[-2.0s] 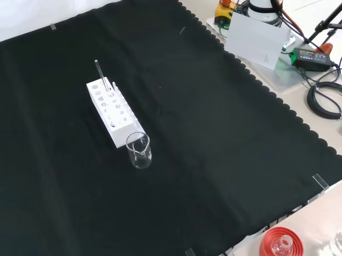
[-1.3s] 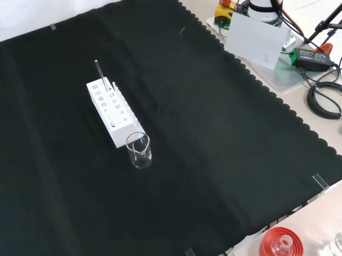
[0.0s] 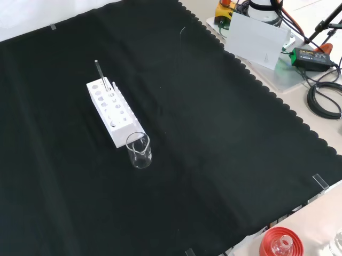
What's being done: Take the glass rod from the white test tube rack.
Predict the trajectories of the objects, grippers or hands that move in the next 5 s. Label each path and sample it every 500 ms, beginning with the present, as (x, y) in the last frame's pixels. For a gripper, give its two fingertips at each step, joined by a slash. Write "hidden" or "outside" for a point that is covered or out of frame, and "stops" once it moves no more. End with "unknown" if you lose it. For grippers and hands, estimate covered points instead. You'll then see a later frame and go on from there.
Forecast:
white robot gripper: outside outside outside outside outside outside outside outside outside (87, 7)/(130, 12) (85, 18)/(126, 20)

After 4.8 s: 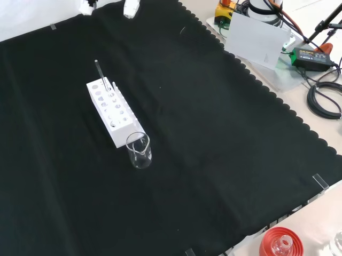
white robot gripper: (87, 14)/(128, 17) (82, 23)/(123, 25) (80, 31)/(120, 31) (79, 39)/(117, 37) (76, 46)/(114, 44) (75, 53)/(112, 49) (76, 60)/(113, 56) (78, 66)/(112, 61) (81, 74)/(112, 68) (84, 76)/(110, 71) (88, 78)/(108, 72)

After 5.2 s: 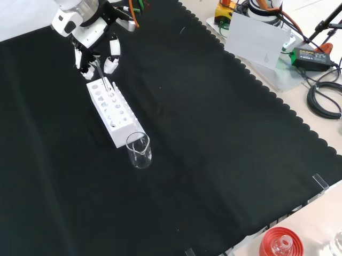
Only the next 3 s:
glass rod: (105, 85) (106, 85) (106, 84) (107, 80) (106, 74) (108, 61) (110, 50)
white robot gripper: (89, 78)/(107, 73) (95, 76)/(107, 72) (100, 73)/(106, 71) (101, 67)/(107, 65) (103, 59)/(108, 58) (104, 43)/(110, 41) (107, 29)/(113, 28)

